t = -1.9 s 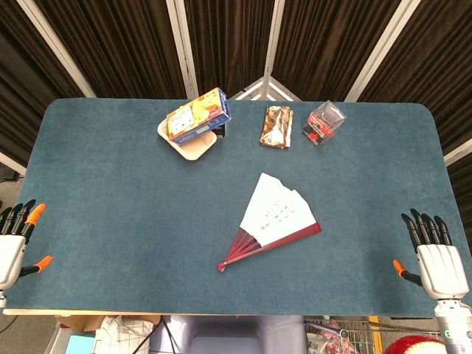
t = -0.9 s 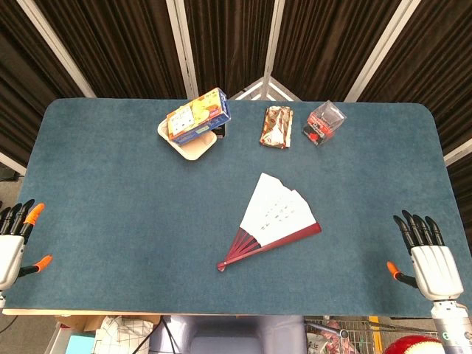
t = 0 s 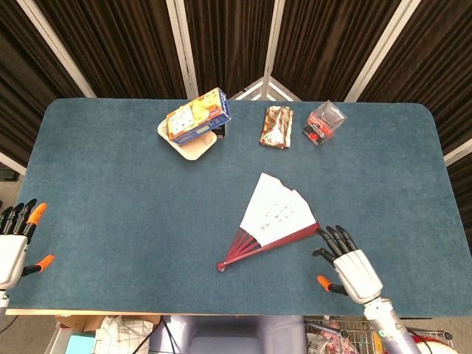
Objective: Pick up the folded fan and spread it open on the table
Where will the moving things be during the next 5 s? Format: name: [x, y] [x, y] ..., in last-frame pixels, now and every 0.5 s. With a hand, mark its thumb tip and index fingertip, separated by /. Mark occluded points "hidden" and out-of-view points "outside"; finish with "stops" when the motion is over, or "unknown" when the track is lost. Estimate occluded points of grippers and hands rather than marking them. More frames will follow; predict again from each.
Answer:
white folding fan with red ribs: [273, 218] [273, 218] [273, 218] [273, 218] [273, 218] [273, 218] [273, 218] [272, 219] [268, 213] [251, 210] [237, 205]
left robot hand: [52, 256]/[45, 204] [53, 257]/[46, 205] [55, 257]/[49, 204] [55, 256]/[48, 204] [55, 256]/[48, 204] [55, 256]/[48, 204] [55, 256]/[48, 204] [56, 256]/[49, 204] [55, 255]/[46, 203] [68, 239]/[63, 187] [93, 219]/[94, 169]
right robot hand: [319, 277]/[313, 254] [289, 280]/[285, 261] [278, 274]/[274, 259] [262, 273]/[257, 258] [258, 261]/[256, 248] [256, 262]/[252, 250] [251, 261]/[248, 249] [248, 257]/[246, 249] [246, 240]/[244, 233] [238, 220]/[236, 213] [228, 202]/[226, 197]

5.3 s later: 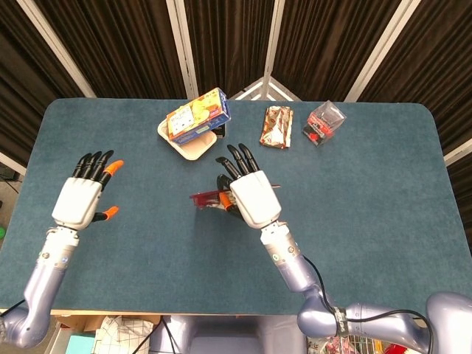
white folding fan with red ribs: [233, 198] [228, 193] [228, 190] [226, 192] [225, 192] [226, 189] [239, 178] [260, 172] [265, 182] [261, 191] [248, 199]
left robot hand: [117, 208]/[122, 161] [151, 208]/[157, 177] [179, 209]/[185, 187] [194, 207]/[197, 190] [195, 202]/[197, 191] [183, 193]/[185, 186] [167, 184]/[169, 177] [162, 184]/[163, 177] [169, 192]/[170, 184] [169, 199]/[171, 192] [162, 206]/[164, 199]
right robot hand: [222, 194]/[221, 189] [217, 188]/[216, 182] [216, 186]/[215, 180] [214, 189]/[212, 183] [220, 188]/[218, 182] [235, 184]/[232, 177] [261, 178]/[256, 171] [284, 180]/[280, 173] [295, 190]/[291, 184] [300, 202]/[296, 196] [296, 221]/[292, 215]

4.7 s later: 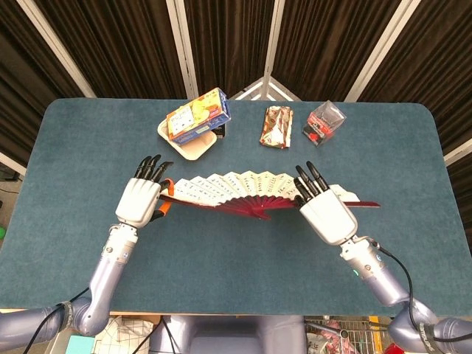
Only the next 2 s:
white folding fan with red ribs: [258, 195] [242, 201] [226, 202] [226, 206] [226, 206]
left robot hand: [169, 202]/[171, 195] [158, 211]/[161, 197] [151, 224]/[159, 182] [138, 224]/[145, 177] [96, 256]/[92, 202]
right robot hand: [301, 207]/[297, 201] [294, 227]/[289, 220] [291, 239]/[280, 223] [296, 237]/[285, 222] [344, 258]/[347, 206]

